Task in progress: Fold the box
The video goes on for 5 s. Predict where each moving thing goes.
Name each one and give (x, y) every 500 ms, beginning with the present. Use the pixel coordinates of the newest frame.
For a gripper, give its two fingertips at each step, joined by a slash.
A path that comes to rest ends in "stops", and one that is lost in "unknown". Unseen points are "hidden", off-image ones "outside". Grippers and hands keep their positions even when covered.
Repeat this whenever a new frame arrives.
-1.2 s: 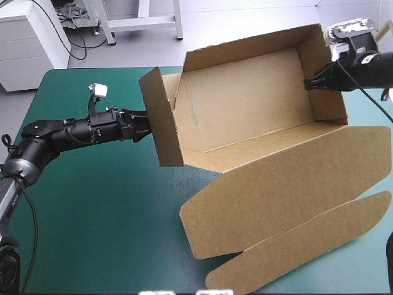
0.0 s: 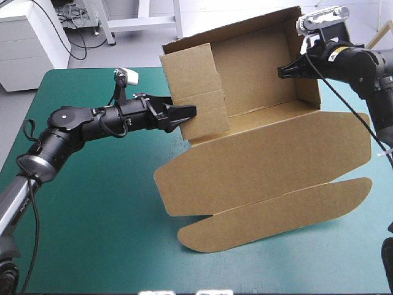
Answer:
brown cardboard box: (262, 136) (254, 122) (244, 116) (225, 119) (221, 186) (202, 205) (202, 208) (201, 204) stops
left gripper: (196, 111)/(189, 101) (200, 85)/(189, 80) (189, 74)/(187, 92) (171, 72)/(180, 92) (162, 133)/(166, 139) (145, 148)/(150, 153) (151, 150)/(155, 160) (153, 139)/(148, 156) (110, 134)/(105, 151) (85, 155)/(81, 173) (88, 191)/(83, 208)
right gripper: (294, 72)/(302, 70) (295, 62)/(303, 61) (289, 59)/(298, 58) (272, 67)/(280, 66) (261, 113)/(268, 113) (241, 134)/(251, 132) (231, 138)/(247, 129) (230, 126)/(227, 110) (247, 110)/(242, 88) (246, 111)/(241, 89) (235, 121)/(234, 104)

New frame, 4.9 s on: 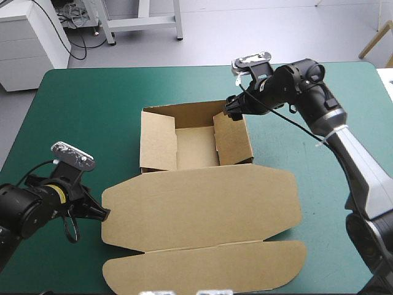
brown cardboard box: (201, 203) (201, 203) (206, 204) (226, 198) (267, 172) (317, 153) (325, 155) (332, 156) stops
left gripper: (87, 189)/(83, 206) (90, 198)/(85, 215) (92, 204)/(87, 220) (92, 205)/(87, 221) (89, 207)/(84, 223) (87, 207)/(82, 223) (87, 205)/(83, 222) (88, 203)/(83, 220) (87, 207)/(81, 225) (86, 213)/(79, 232) (85, 217)/(78, 236)
right gripper: (236, 118)/(232, 100) (232, 130)/(242, 120) (232, 138)/(247, 134) (250, 125)/(257, 123) (303, 104)/(309, 103) (371, 100)/(378, 101) outside outside outside outside (296, 127)/(295, 120)

